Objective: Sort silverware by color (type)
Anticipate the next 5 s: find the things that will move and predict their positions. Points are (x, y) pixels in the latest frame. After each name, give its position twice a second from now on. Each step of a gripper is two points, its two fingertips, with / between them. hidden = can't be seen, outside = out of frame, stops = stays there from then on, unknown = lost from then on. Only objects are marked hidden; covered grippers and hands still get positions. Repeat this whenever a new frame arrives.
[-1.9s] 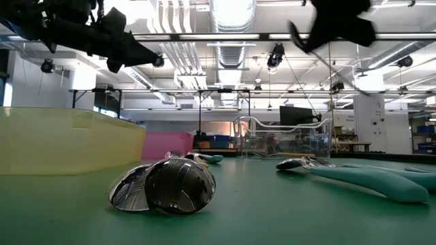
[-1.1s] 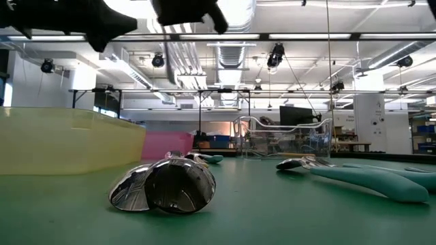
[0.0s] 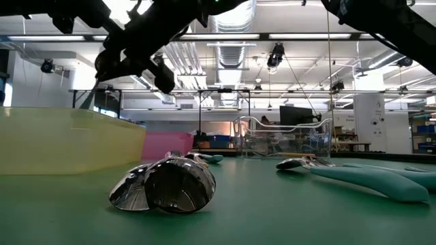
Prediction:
teal-handled knife: (96, 84) (97, 84) (99, 84) (104, 83) (110, 82) (113, 76) (119, 78) (123, 68) (122, 68) (113, 69) (92, 67)
robot's left gripper: outside outside outside (110, 26)/(109, 20) (113, 27)/(104, 13) (118, 40)/(115, 30) (130, 43)/(130, 37) (129, 41)/(129, 41) (127, 42)/(127, 42) (129, 45)/(129, 45) (122, 58)/(122, 58)
robot's right gripper: (102, 75)/(103, 76) (106, 85)/(107, 86) (103, 93)/(105, 94) (105, 83)/(106, 83) (112, 65)/(113, 65) (119, 53)/(120, 54) (122, 53)/(123, 53) (123, 49)/(124, 49) (118, 49)/(128, 53) (155, 45)/(167, 46) (199, 10)/(208, 13)

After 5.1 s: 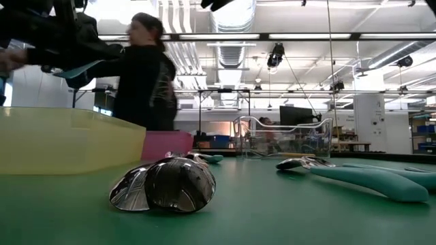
teal-handled knife: (87, 67) (92, 98) hidden hidden hidden (42, 167) stops
robot's left gripper: (121, 62)/(121, 62) (122, 87)/(122, 87) (125, 111)/(125, 111) (122, 125)/(122, 124) (120, 128)/(122, 126) (130, 111)/(132, 107) (148, 64)/(148, 61) (150, 6)/(150, 4) (139, 12)/(139, 11) (135, 13)/(135, 12) (135, 13)/(135, 12)
robot's right gripper: (203, 9)/(211, 12) (211, 19)/(220, 23) (210, 23)/(219, 27) (210, 23)/(218, 27) (210, 23)/(218, 26) (210, 23)/(219, 28) (210, 27)/(220, 37) (207, 29)/(219, 43) (229, 74)/(245, 87) (303, 116)/(317, 119) (336, 140)/(349, 140)

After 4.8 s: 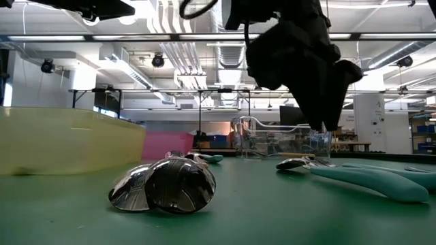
teal-handled spoon: (376, 172) (376, 172) (376, 172) (376, 172) (368, 165) (316, 134) (264, 103) (230, 82) (222, 75) (218, 70) (220, 68)
robot's left gripper: (135, 13)/(135, 12) (135, 13)/(135, 12) (135, 13)/(135, 12) (137, 15)/(137, 14) (137, 14)/(138, 13) (145, 15)/(144, 13) (167, 18)/(168, 14) (180, 38)/(183, 32) (190, 38)/(196, 31) (200, 44)/(207, 39) (203, 43)/(203, 43)
robot's right gripper: (319, 128)/(333, 130) (352, 159)/(364, 156) (345, 161)/(362, 159) (343, 176)/(362, 173) (351, 182)/(356, 181) (315, 152)/(316, 152) (251, 97)/(252, 96) (213, 69)/(214, 69) (208, 63)/(208, 62) (208, 62)/(209, 62) (212, 62)/(213, 61)

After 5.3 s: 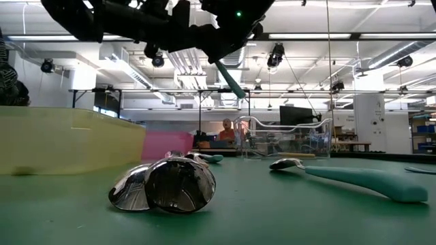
teal-handled spoon: (220, 67) (196, 82) (172, 97) (152, 109) (151, 111) (152, 115) (154, 120) (156, 125) (162, 131) hidden hidden
robot's left gripper: (202, 41)/(202, 40) (183, 42)/(183, 42) (158, 80)/(158, 80) (147, 93)/(147, 93) (145, 97)/(145, 97) (147, 101)/(147, 101) (149, 109)/(149, 109) (148, 111)/(149, 111) (146, 112)/(148, 111) (137, 115)/(139, 115) (155, 105)/(156, 105)
robot's right gripper: (211, 63)/(214, 62) (211, 59)/(218, 55) (223, 75)/(229, 72) (226, 79)/(232, 77) (226, 79)/(232, 77) (226, 81)/(233, 79) (226, 81)/(233, 79) (226, 81)/(233, 79) (226, 81)/(233, 79) (226, 81)/(233, 79) (222, 85)/(230, 85)

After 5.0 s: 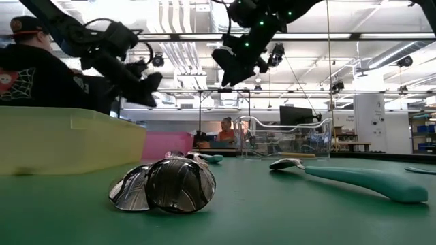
wooden-handled spoon: (196, 161) (196, 161) (196, 161) (196, 161) (196, 161) (196, 161) (197, 161) (201, 161) (206, 153) (208, 111) (211, 69)
robot's left gripper: (155, 105)/(156, 105) (164, 79)/(165, 78) (166, 67)/(167, 66) (164, 56)/(164, 56) (164, 56)/(165, 55) (164, 57)/(164, 56) (164, 58)/(164, 58) (164, 59)/(164, 58) (164, 59)/(164, 58) (166, 51)/(166, 50) (164, 28)/(163, 27)
robot's right gripper: (222, 85)/(230, 85) (207, 78)/(215, 86) (199, 62)/(209, 73) (191, 80)/(202, 89) (183, 121)/(196, 125) (187, 152)/(200, 151) (191, 155)/(204, 153) (192, 167)/(204, 165) (195, 164)/(197, 164) (201, 103)/(202, 103) (200, 64)/(200, 66)

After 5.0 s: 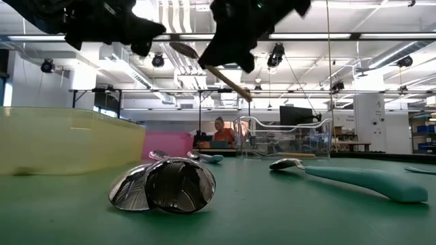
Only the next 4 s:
wooden-handled spoon: (211, 69) (197, 37) (187, 17) (187, 22) (188, 25) (187, 25) (183, 21) (182, 31) (175, 43)
robot's left gripper: (164, 28)/(163, 27) outside outside outside outside outside outside outside (175, 16)/(175, 16)
robot's right gripper: (200, 64)/(200, 66) (189, 21)/(189, 23) outside (181, 2)/(180, 4) (181, 6)/(181, 9) (182, 9)/(181, 11) (182, 11)/(181, 15) (182, 30)/(183, 45) (189, 47)/(195, 57)

